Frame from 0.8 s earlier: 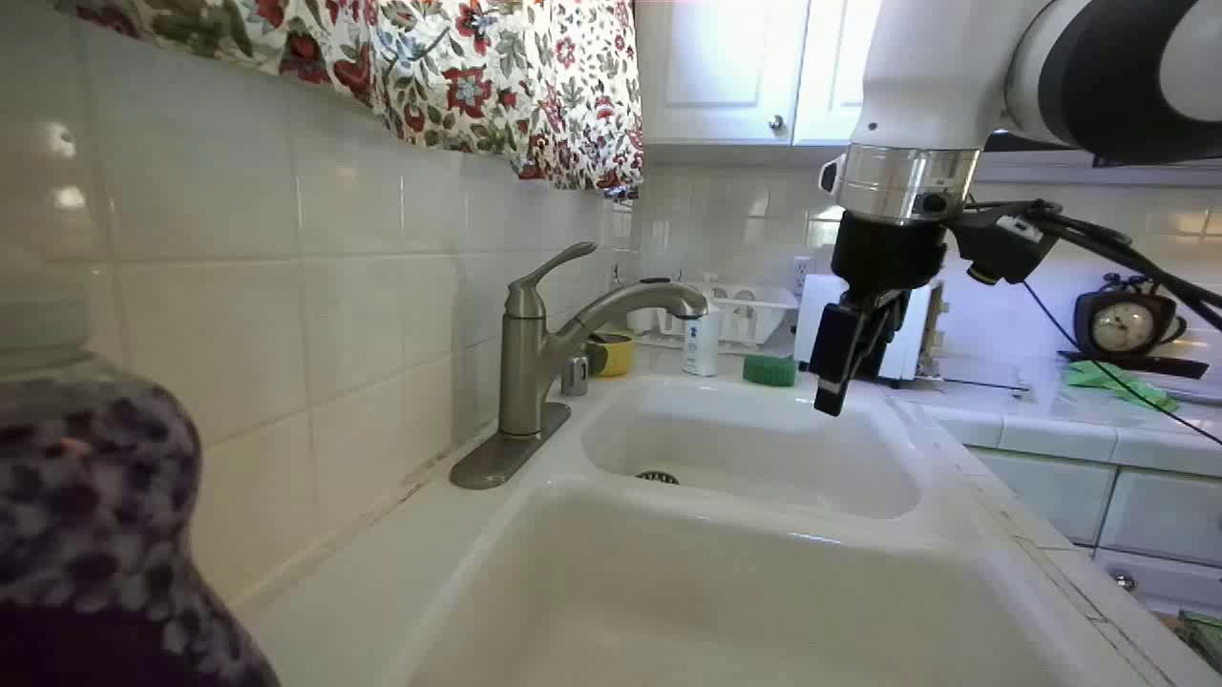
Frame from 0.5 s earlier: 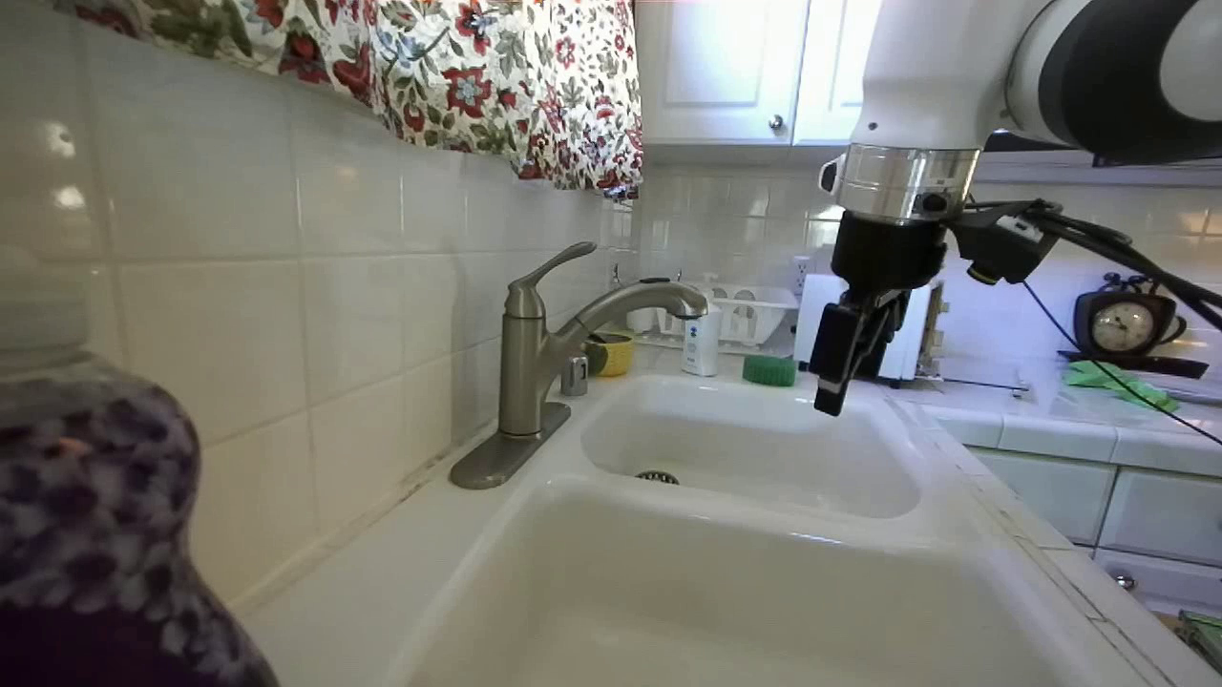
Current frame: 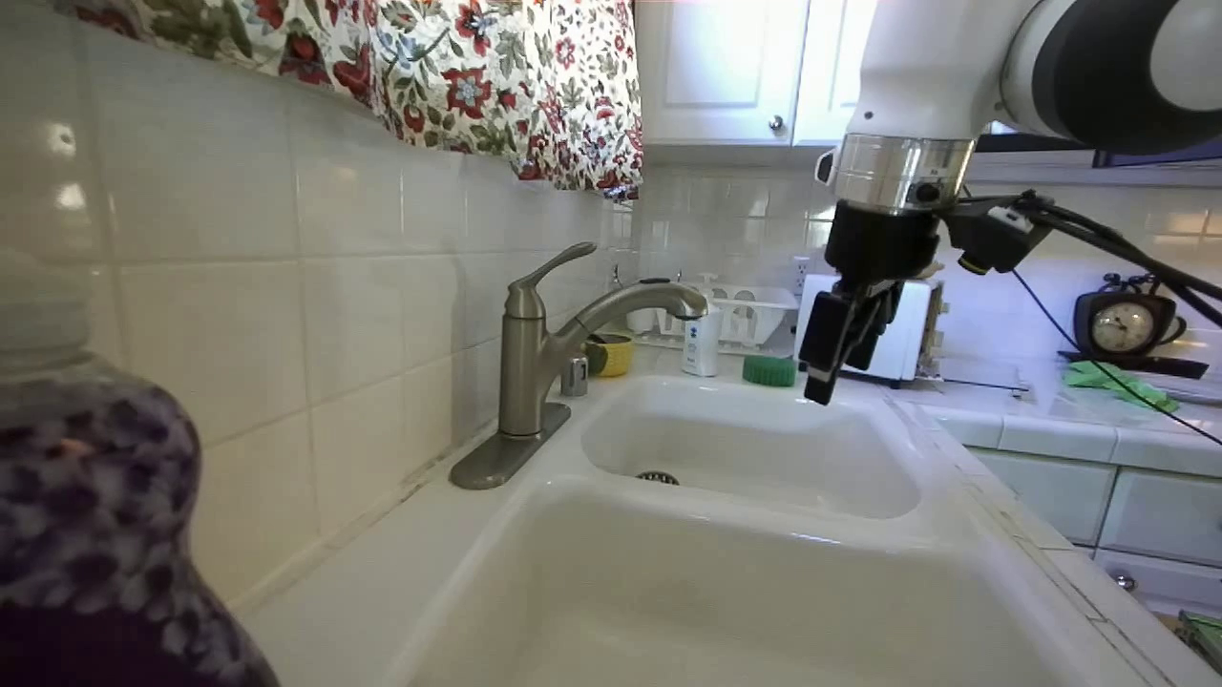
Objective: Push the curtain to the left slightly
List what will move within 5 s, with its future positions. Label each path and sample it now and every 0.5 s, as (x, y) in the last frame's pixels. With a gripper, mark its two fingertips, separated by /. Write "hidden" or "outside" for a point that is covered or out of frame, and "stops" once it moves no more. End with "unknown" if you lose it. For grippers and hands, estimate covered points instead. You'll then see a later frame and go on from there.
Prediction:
gripper: (855, 368)/(817, 400) (778, 244)/(729, 249) (716, 98)/(660, 71) outside outside outside outside outside outside outside outside

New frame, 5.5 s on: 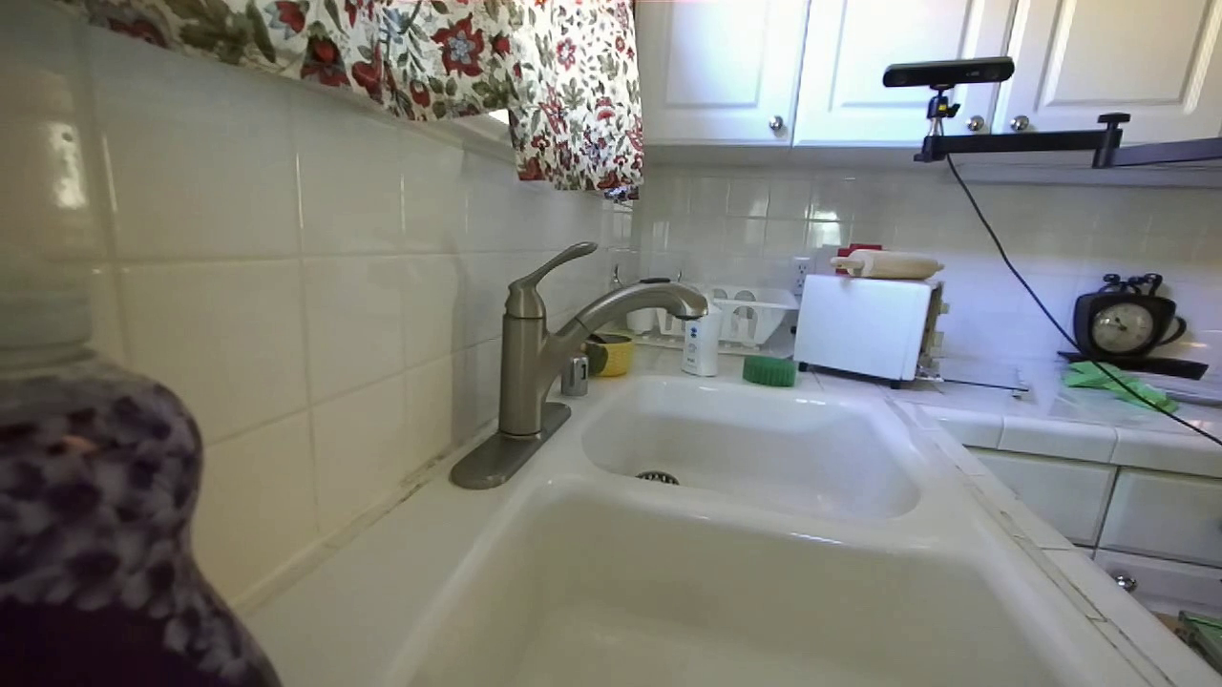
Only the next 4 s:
floral curtain panel: (336, 46) (334, 36) (329, 28) (351, 23) (345, 23) (311, 28) (317, 38) (331, 44) (331, 44)

